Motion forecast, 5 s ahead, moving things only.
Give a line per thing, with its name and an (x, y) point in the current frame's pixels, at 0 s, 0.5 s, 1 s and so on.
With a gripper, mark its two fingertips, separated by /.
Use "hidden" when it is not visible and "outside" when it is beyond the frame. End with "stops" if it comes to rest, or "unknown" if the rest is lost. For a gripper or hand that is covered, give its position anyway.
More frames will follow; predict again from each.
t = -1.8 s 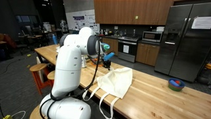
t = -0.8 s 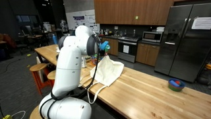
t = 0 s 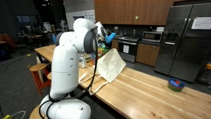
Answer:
cream canvas tote bag: (110, 66) (113, 70) (116, 73) (116, 74) (113, 66) (115, 59) (116, 55) (110, 54) (106, 51) (106, 49) (109, 52)
gripper: (112, 50)/(112, 50) (119, 54)/(119, 54) (120, 60)/(120, 60) (116, 58)/(115, 58) (115, 49)/(115, 49) (118, 38)/(118, 38) (118, 34)/(118, 34) (112, 33)/(111, 33) (105, 31)/(105, 32) (106, 28)/(106, 28) (113, 29)/(113, 29)

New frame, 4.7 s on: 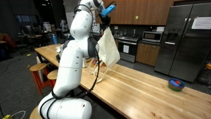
cream canvas tote bag: (108, 49) (110, 54) (112, 60) (113, 64) (112, 67) (108, 67) (107, 68) stops
gripper: (109, 28)/(109, 29) (115, 29)/(115, 29) (116, 38)/(116, 38) (112, 48)/(112, 48) (108, 53)/(107, 53) (100, 56)/(100, 56) (97, 57)/(97, 57) stops

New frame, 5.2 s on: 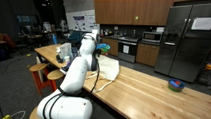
gripper: (99, 57)/(95, 58) (98, 55)/(95, 57) (96, 56)/(96, 56) (96, 57)/(94, 57) (99, 56)/(94, 58) (100, 58)/(94, 60) (99, 58)/(93, 61) (101, 60)/(95, 63) (100, 62)/(98, 63) (99, 62)/(99, 62) (101, 60)/(101, 60)

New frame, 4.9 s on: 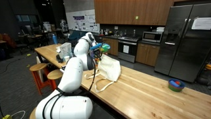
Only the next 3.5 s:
cream canvas tote bag: (109, 68) (110, 69) (112, 70) (110, 69) (104, 69) (94, 72) (92, 76) (92, 76)
gripper: (101, 60)/(101, 60) (104, 59)/(103, 59) (106, 59)/(106, 59) (105, 59)/(105, 59) (99, 56)/(99, 56) (91, 53)/(91, 53) (91, 52)/(89, 51) (91, 52)/(89, 51)

